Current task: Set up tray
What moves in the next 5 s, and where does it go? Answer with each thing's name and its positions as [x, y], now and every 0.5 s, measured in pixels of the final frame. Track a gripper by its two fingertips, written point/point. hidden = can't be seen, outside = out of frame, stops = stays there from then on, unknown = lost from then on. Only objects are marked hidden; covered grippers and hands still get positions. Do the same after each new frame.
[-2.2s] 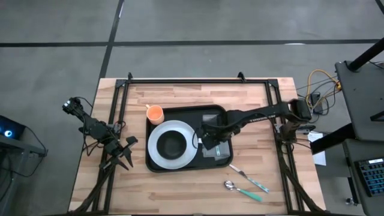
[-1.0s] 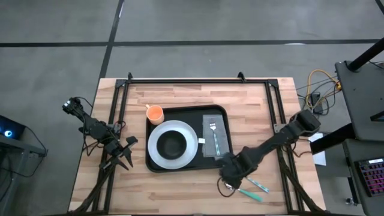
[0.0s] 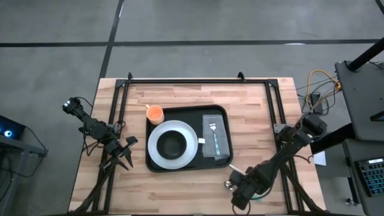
spoon with green handle: [243, 191] [243, 191] [243, 191] [243, 191] [244, 190] [242, 190] [229, 182] [214, 163] [208, 148] [207, 143] [207, 140]
robot's right gripper: [240, 194]/[242, 190] [241, 196]/[242, 192] [244, 193]/[246, 189] [243, 194]/[245, 189] [246, 194]/[247, 192] [244, 195]/[245, 194] [230, 185]/[230, 185] [214, 165]/[215, 165] [207, 150]/[208, 149] [206, 145]/[207, 145] [206, 142]/[207, 141]

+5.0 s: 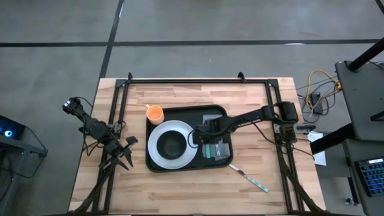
robot's right gripper: [206, 142]/[207, 141] [206, 137]/[207, 137] [207, 139]/[209, 139] [206, 141]/[210, 141] [209, 142]/[212, 141] [223, 156]/[226, 154] [237, 170]/[239, 168] [248, 174]/[249, 173] [252, 179]/[253, 178] stops

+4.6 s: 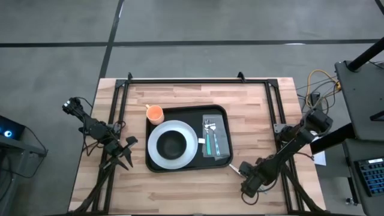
knife with light blue patterned handle: [249, 178] [249, 178] [248, 177] [248, 168] [244, 159] [238, 153] [232, 146] [228, 142] [223, 139] [221, 137] [220, 136]
robot's right gripper: [252, 181]/[252, 179] [252, 181]/[252, 180] [250, 186]/[250, 186] [252, 170]/[252, 170] [248, 161]/[248, 161] [244, 155]/[244, 155] [235, 151]/[235, 151] [224, 144]/[224, 144] [222, 141]/[222, 141] [222, 141]/[223, 141] [221, 138]/[224, 137]

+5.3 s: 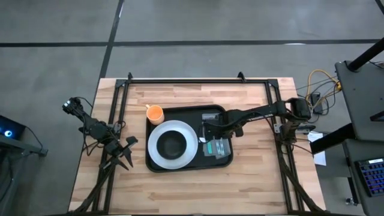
robot's right gripper: [219, 137]/[222, 137] [209, 133]/[211, 132] [191, 128]/[192, 125] [191, 156]/[190, 153] [202, 154]/[201, 151] [218, 145]/[217, 142] [222, 141]/[221, 138] [227, 138]/[226, 135] [243, 138]/[242, 134] [258, 135]/[257, 131] [247, 142]/[246, 138]

